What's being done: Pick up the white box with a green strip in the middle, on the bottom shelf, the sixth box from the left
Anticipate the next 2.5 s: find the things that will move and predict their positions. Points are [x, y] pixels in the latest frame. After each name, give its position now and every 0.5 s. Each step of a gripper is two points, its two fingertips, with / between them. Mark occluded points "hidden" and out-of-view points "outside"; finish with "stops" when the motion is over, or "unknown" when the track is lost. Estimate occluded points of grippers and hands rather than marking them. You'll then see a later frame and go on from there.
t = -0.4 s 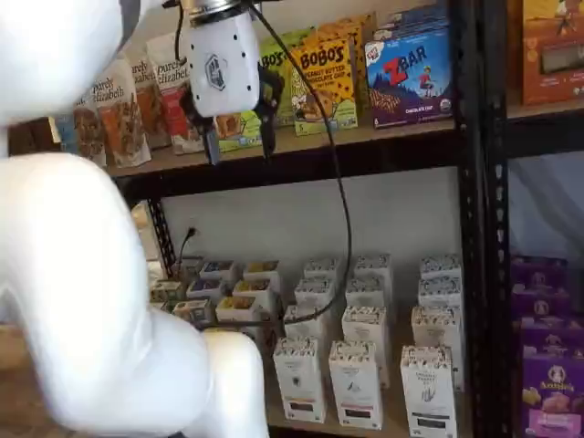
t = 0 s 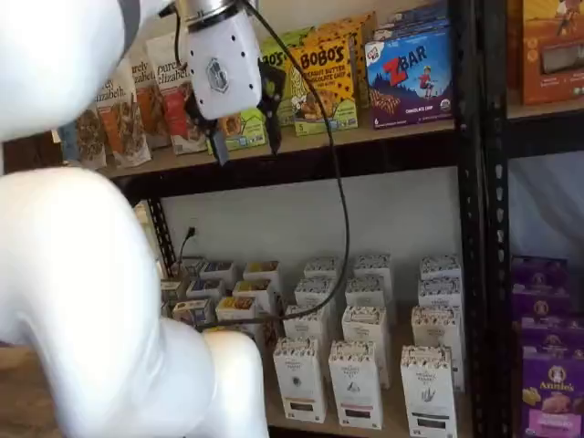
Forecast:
gripper: [225, 155]/[273, 144] [250, 194]/[296, 184] [290, 267]/[334, 264] [311, 308]/[353, 307] [321, 341]/[360, 342] [331, 354]/[368, 353]

